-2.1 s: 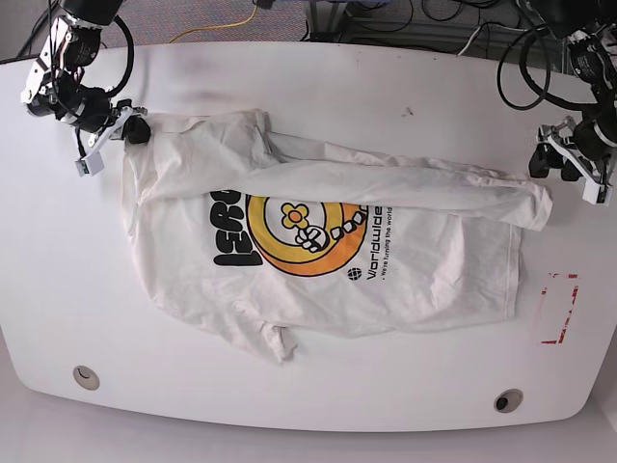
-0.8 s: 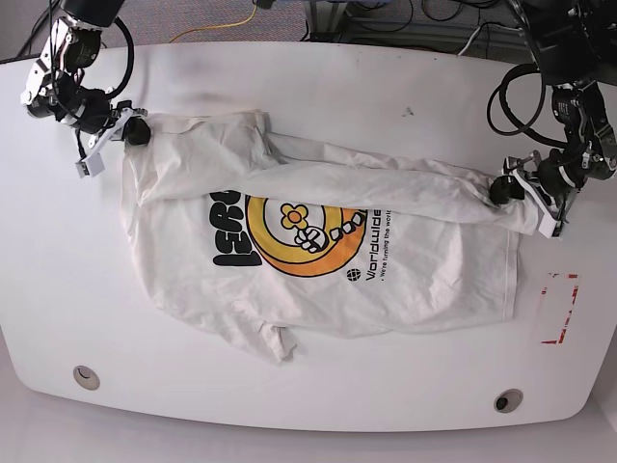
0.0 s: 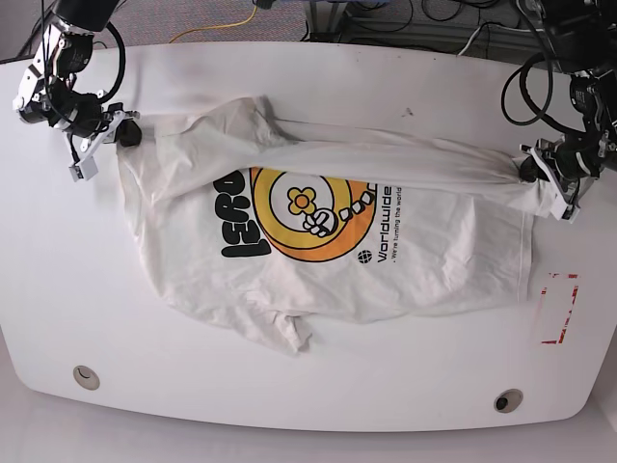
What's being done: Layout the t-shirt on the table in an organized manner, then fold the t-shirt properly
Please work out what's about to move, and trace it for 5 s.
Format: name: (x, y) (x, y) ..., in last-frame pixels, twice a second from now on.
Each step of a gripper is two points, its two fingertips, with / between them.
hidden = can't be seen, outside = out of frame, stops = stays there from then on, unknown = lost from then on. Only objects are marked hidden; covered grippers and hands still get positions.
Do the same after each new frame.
white printed t-shirt: (318, 217) (305, 188) (294, 162) (297, 152) stops
robot's left gripper: (529, 180)/(523, 178) (514, 147)/(509, 144) (507, 125)/(502, 121) (519, 111)/(514, 108) (540, 111)/(524, 101) (577, 126)/(551, 110) (607, 184)/(579, 170) (603, 245)/(573, 235) (566, 268)/(538, 265) (559, 260)/(531, 258) (556, 252)/(528, 249)
robot's right gripper: (133, 145)/(131, 145) (117, 124)/(115, 124) (103, 94)/(101, 94) (102, 92)/(99, 92) (101, 90)/(99, 90) (102, 91)/(95, 91) (91, 112)/(59, 116) (90, 194)/(56, 199) (142, 271)/(112, 274) (153, 291)/(128, 286) (175, 270)/(150, 265)

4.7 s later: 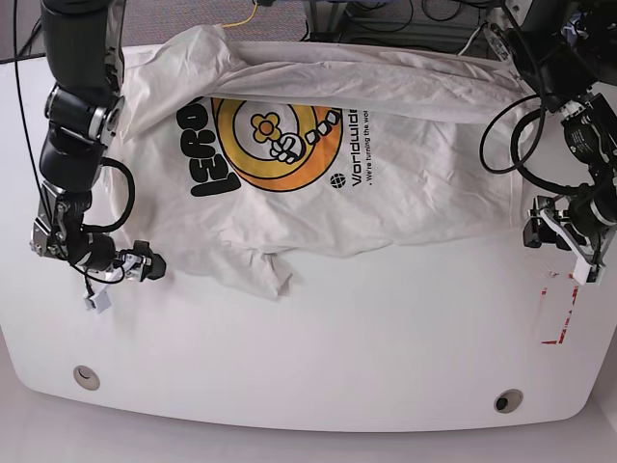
white printed t-shirt: (296, 149) (297, 149) (298, 150) (298, 150) (298, 150) (298, 150) (298, 150) (299, 152) (306, 165) (306, 182) (305, 185)
robot's left gripper: (556, 252)/(528, 250) (556, 252)/(528, 250) (557, 253)/(529, 250) (547, 240)/(522, 242) (530, 232)/(507, 237) (520, 232)/(497, 233) (508, 229)/(488, 230) (501, 229)/(498, 229) (514, 261)/(512, 261) (525, 277)/(523, 276) (523, 278)/(521, 277)
robot's right gripper: (160, 279)/(135, 274) (177, 269)/(152, 263) (169, 260)/(163, 259) (168, 259)/(164, 258) (168, 259)/(164, 258) (168, 259)/(164, 258) (169, 260)/(165, 259) (168, 260)/(165, 259) (159, 270)/(157, 270) (146, 288)/(144, 288) (139, 276)/(137, 276)

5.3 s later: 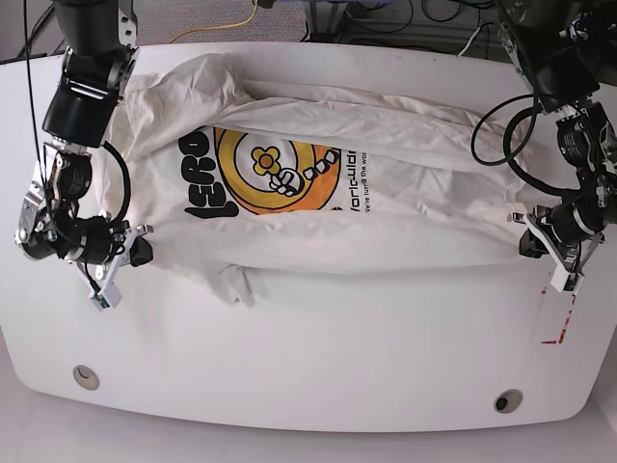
white printed t-shirt: (304, 179) (301, 161) (297, 154) (295, 148) (293, 141) (292, 136) stops
robot's left gripper: (526, 258)/(524, 258) (535, 228)/(533, 228) (535, 199)/(533, 198) (533, 180)/(531, 180) (547, 184)/(539, 181) (568, 194)/(545, 184) (583, 212)/(559, 202) (583, 227)/(559, 216) (582, 225)/(558, 215) (576, 223)/(552, 213) (576, 224)/(552, 213)
robot's right gripper: (148, 259)/(146, 259) (139, 226)/(138, 226) (116, 214)/(115, 214) (132, 176)/(130, 176) (139, 148)/(115, 154) (117, 175)/(70, 182) (133, 214)/(88, 220) (184, 216)/(146, 218) (201, 212)/(165, 213) (207, 207)/(188, 208) (209, 207)/(207, 207)

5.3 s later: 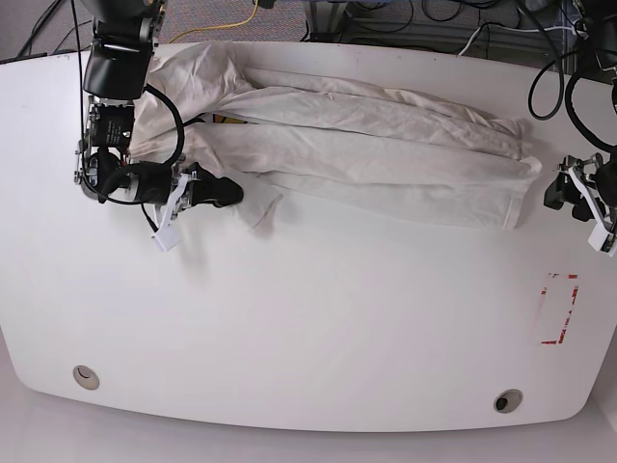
white printed t-shirt: (295, 135) (296, 134) (297, 134) (298, 133) (298, 133) (298, 133) (298, 134) (300, 143) (302, 165) stops
robot's left gripper: (570, 221)/(546, 211) (556, 207)/(531, 196) (555, 204)/(530, 193) (553, 204)/(528, 193) (502, 213)/(476, 200) (480, 211)/(454, 197) (472, 173)/(447, 160) (477, 159)/(459, 149) (484, 164)/(466, 156) (490, 195)/(471, 182) (538, 227)/(507, 221)
robot's right gripper: (234, 201)/(233, 202) (239, 152)/(237, 154) (231, 115)/(229, 119) (230, 75)/(209, 106) (203, 106)/(178, 139) (175, 136)/(175, 137) (168, 123)/(166, 124) (143, 153)/(140, 154) (137, 179)/(134, 179) stops

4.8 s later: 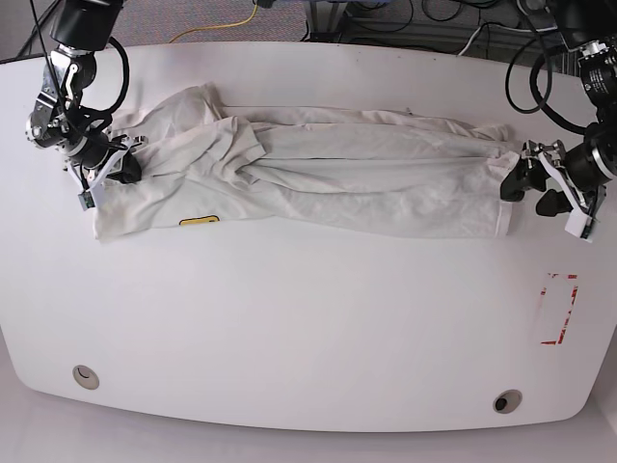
white printed t-shirt: (302, 168) (302, 168) (302, 168) (302, 168) (302, 168) (302, 168) (300, 167) (299, 171) (276, 168) (253, 167) (251, 167)
robot's left gripper: (533, 218)/(502, 204) (539, 214)/(510, 214) (543, 200)/(515, 205) (508, 193)/(480, 195) (489, 190)/(461, 192) (489, 190)/(466, 190) (468, 185)/(464, 185) (455, 209)/(451, 207) (391, 200)/(387, 198) (322, 195)/(318, 192) (304, 199)/(300, 197)

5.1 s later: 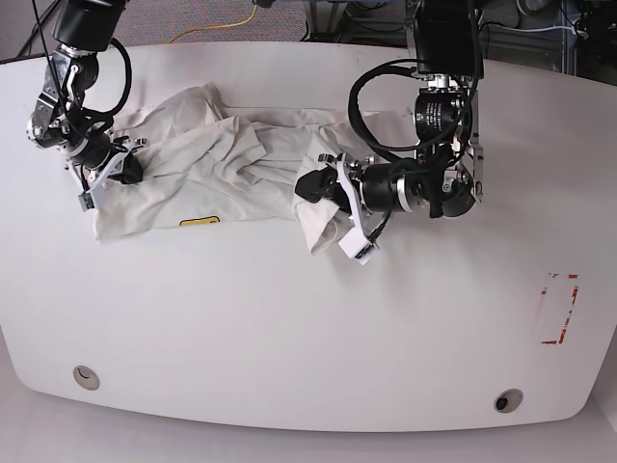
robot's left gripper: (304, 203)/(300, 201) (283, 221)/(264, 205) (249, 231)/(232, 210) (338, 267)/(316, 248) (340, 226)/(338, 223) (359, 194)/(356, 192) (373, 184)/(371, 182) (385, 192)/(382, 190) (374, 195)/(371, 194) (374, 196)/(372, 194) (388, 203)/(385, 201)
robot's right gripper: (139, 175)/(137, 175) (140, 176)/(137, 176) (140, 176)/(138, 176) (146, 177)/(144, 177) (147, 179)/(145, 180) (139, 202)/(137, 203) (194, 229)/(191, 230) (267, 222)/(264, 224) (317, 203)/(315, 205) (326, 171)/(324, 173) (281, 148)/(279, 151)

